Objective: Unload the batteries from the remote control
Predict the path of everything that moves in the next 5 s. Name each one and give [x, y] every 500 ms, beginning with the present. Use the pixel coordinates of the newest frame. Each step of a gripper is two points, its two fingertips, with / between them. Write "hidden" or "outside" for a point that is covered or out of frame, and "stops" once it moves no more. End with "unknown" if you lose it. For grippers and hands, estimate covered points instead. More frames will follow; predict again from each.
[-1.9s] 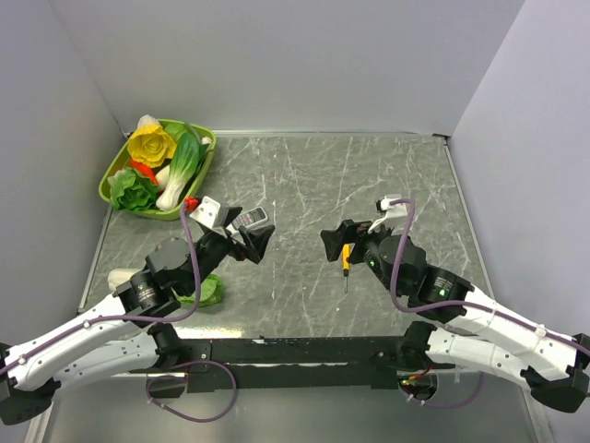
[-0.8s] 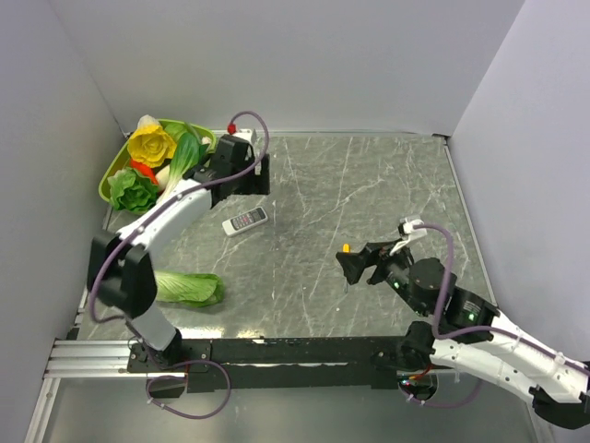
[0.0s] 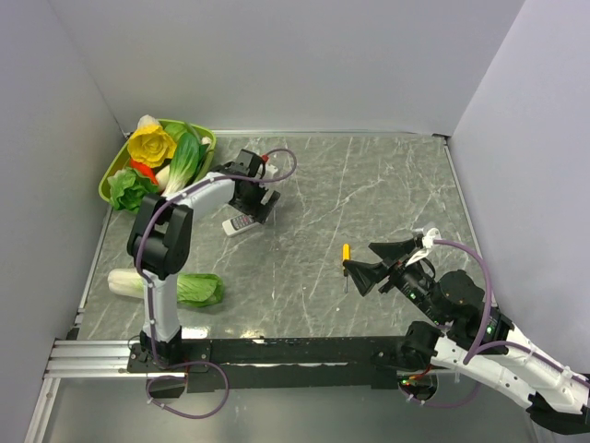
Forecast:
white remote control: [245, 221] [247, 226] [249, 229] [268, 229] [287, 227] [301, 230] [309, 233] [311, 231] [310, 229] [305, 228] [285, 230]
small white battery cover: hidden hidden hidden hidden hidden hidden [311, 247] [312, 246] [311, 244] [307, 244] [292, 248]
robot's left gripper: [241, 209]/[264, 222] [243, 216]/[263, 227] [247, 221]/[265, 232] [261, 227]/[275, 230] [290, 218]/[294, 217] [307, 229]/[304, 232] [310, 231]/[309, 236] [299, 210]/[309, 212] [305, 220]/[317, 219] [303, 219]/[306, 219] [278, 220]/[280, 219]
robot's right gripper: [343, 260]/[368, 244] [345, 258]/[370, 243] [343, 260]/[369, 246] [337, 259]/[363, 245] [305, 266]/[327, 250] [291, 261]/[310, 244] [293, 258]/[304, 247] [303, 252]/[319, 241] [301, 249]/[318, 239] [295, 252]/[320, 236] [299, 240]/[317, 230]

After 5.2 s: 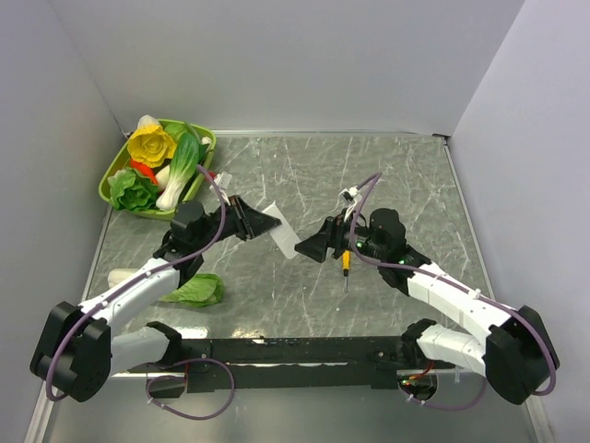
white remote control: [282, 231] [282, 231] [282, 232] [281, 233] [275, 225] [272, 227] [271, 225] [270, 225] [268, 227] [263, 221] [265, 224]
small white battery cover: [290, 248] [291, 248] [291, 249] [290, 251] [287, 242] [285, 242] [284, 240] [284, 241] stops
robot's left gripper: [278, 220]/[279, 220] [279, 220]/[280, 220] [277, 220]/[278, 220] [276, 221]/[277, 221] [268, 213]/[270, 213] [266, 217]/[267, 217] [263, 214]/[264, 213] [263, 214]/[264, 213] [257, 215]/[258, 214] stops
robot's right gripper: [295, 245]/[309, 238] [290, 246]/[297, 242] [293, 246]/[296, 243] [292, 247]/[296, 245] [295, 253]/[298, 252] [289, 242]/[297, 243] [285, 234]/[288, 239] [285, 235]/[286, 237] [288, 244]/[290, 246] [289, 245]/[295, 250] [283, 228]/[289, 232]

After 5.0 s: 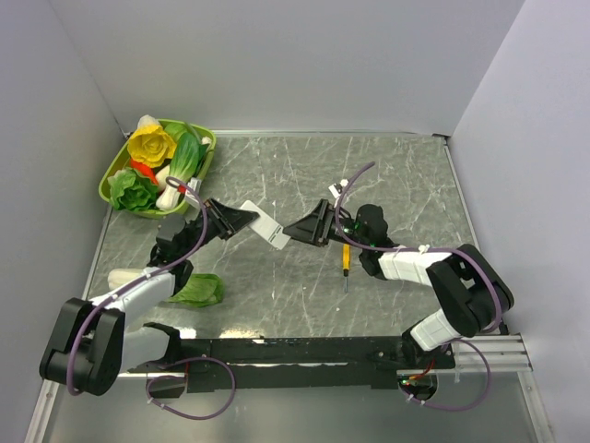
white remote control: [265, 224] [265, 224] [265, 225] [267, 227] [266, 227] [266, 224] [267, 225] [267, 229] [261, 224] [265, 231] [286, 251]
small white battery cover: [279, 240] [280, 241] [280, 241] [282, 243] [280, 243] [281, 240] [282, 241] [285, 248] [277, 264] [268, 265] [267, 265]
robot's left gripper: [256, 214]/[257, 213] [257, 215]/[258, 214] [257, 215]/[258, 214] [259, 217]/[260, 215] [257, 217]/[258, 215] [258, 214]/[259, 213] [258, 215]/[259, 213] [258, 219]/[259, 217] [253, 215]/[254, 213] [256, 221]/[258, 219] [281, 242]/[283, 241]
robot's right gripper: [284, 229]/[290, 234] [278, 229]/[284, 234] [278, 233]/[280, 235] [281, 236]/[283, 239] [287, 238]/[291, 242] [282, 231]/[287, 238] [279, 231]/[282, 236] [282, 239]/[284, 241] [290, 243]/[292, 247] [306, 225]/[322, 229] [337, 245]/[357, 245]

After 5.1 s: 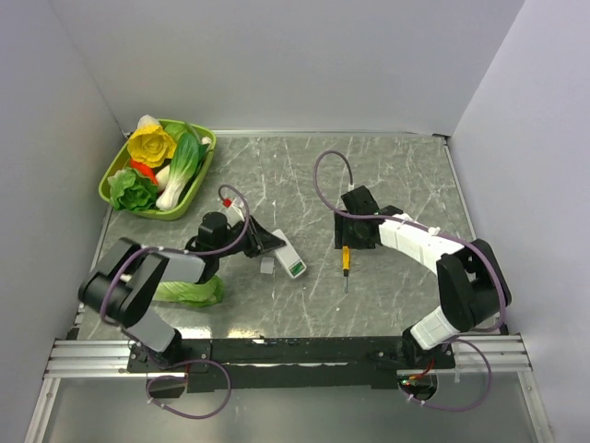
yellow-handled screwdriver: [346, 266] [346, 266] [347, 263] [349, 254] [348, 241] [340, 231] [336, 229] [340, 224] [341, 231] [338, 235] [328, 237]
robot's left gripper: [282, 243]/[284, 242] [289, 241]/[290, 240] [288, 243]/[290, 241] [285, 246]/[292, 241] [274, 231]/[293, 221] [265, 211]/[286, 204] [310, 233]/[320, 241] [330, 251]/[333, 255] [329, 240]/[341, 247] [335, 233]/[346, 241] [331, 238]/[333, 240]
robot's right gripper: [338, 246]/[358, 246] [342, 251]/[356, 251] [345, 248]/[349, 248] [349, 229]/[350, 230] [347, 219]/[350, 219] [340, 210]/[343, 210] [341, 206]/[343, 206] [350, 203]/[352, 204] [352, 211]/[354, 213] [351, 216]/[352, 218] [334, 213]/[349, 218]

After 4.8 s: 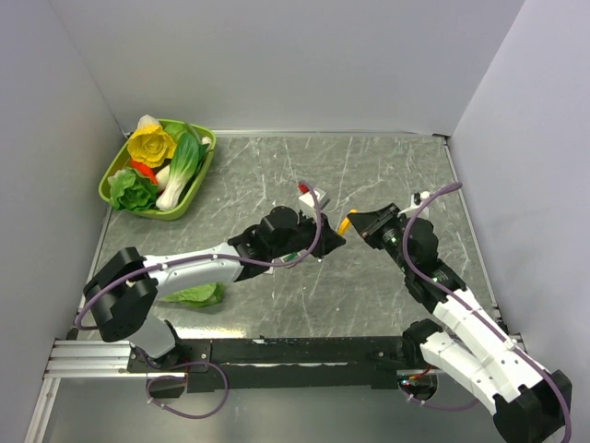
yellow-handled screwdriver: [337, 235] [316, 238] [310, 243] [309, 247] [309, 248] [309, 248] [309, 249] [318, 238] [317, 242] [312, 246] [308, 248]
robot's left gripper: [341, 237]/[343, 238] [320, 245]/[321, 247] [313, 252]/[313, 254] [312, 256]/[312, 259] [312, 257]/[312, 260] [313, 257]/[312, 260] [313, 256]/[312, 259] [278, 211]/[293, 216] [260, 218]/[277, 214] [263, 222]/[279, 216] [266, 230]/[277, 226]
robot's right gripper: [350, 215]/[352, 217] [323, 234]/[335, 216] [328, 251]/[338, 221] [319, 249]/[327, 224] [317, 248]/[320, 230] [314, 245]/[317, 229] [313, 242]/[313, 238] [326, 232]/[329, 227] [313, 240]/[317, 237] [304, 243]/[308, 239] [303, 245]/[307, 242]

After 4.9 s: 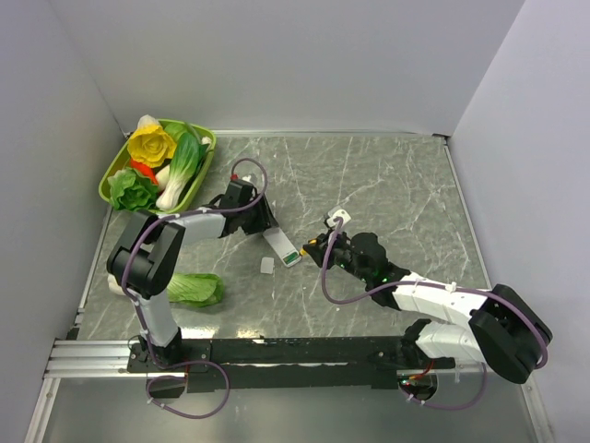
yellow-handled screwdriver: [308, 248] [310, 248] [311, 247] [312, 247] [309, 247] [306, 246] [307, 247] [313, 250] [317, 249] [318, 244] [319, 239]
robot's left gripper: [266, 228]/[278, 224] [267, 232]/[275, 229] [262, 235]/[272, 232] [277, 228]/[284, 226] [277, 233]/[283, 231] [277, 235]/[282, 233] [278, 235]/[283, 233] [277, 237]/[282, 235] [273, 243]/[282, 240] [252, 228]/[268, 222] [259, 240]/[262, 239]
robot's right gripper: [303, 245]/[307, 242] [302, 243]/[306, 239] [306, 244]/[310, 241] [308, 241]/[312, 239] [306, 242]/[310, 239] [300, 241]/[304, 237] [304, 245]/[308, 242] [310, 250]/[314, 248] [317, 246]/[321, 244] [316, 241]/[321, 238] [318, 230]/[323, 228]

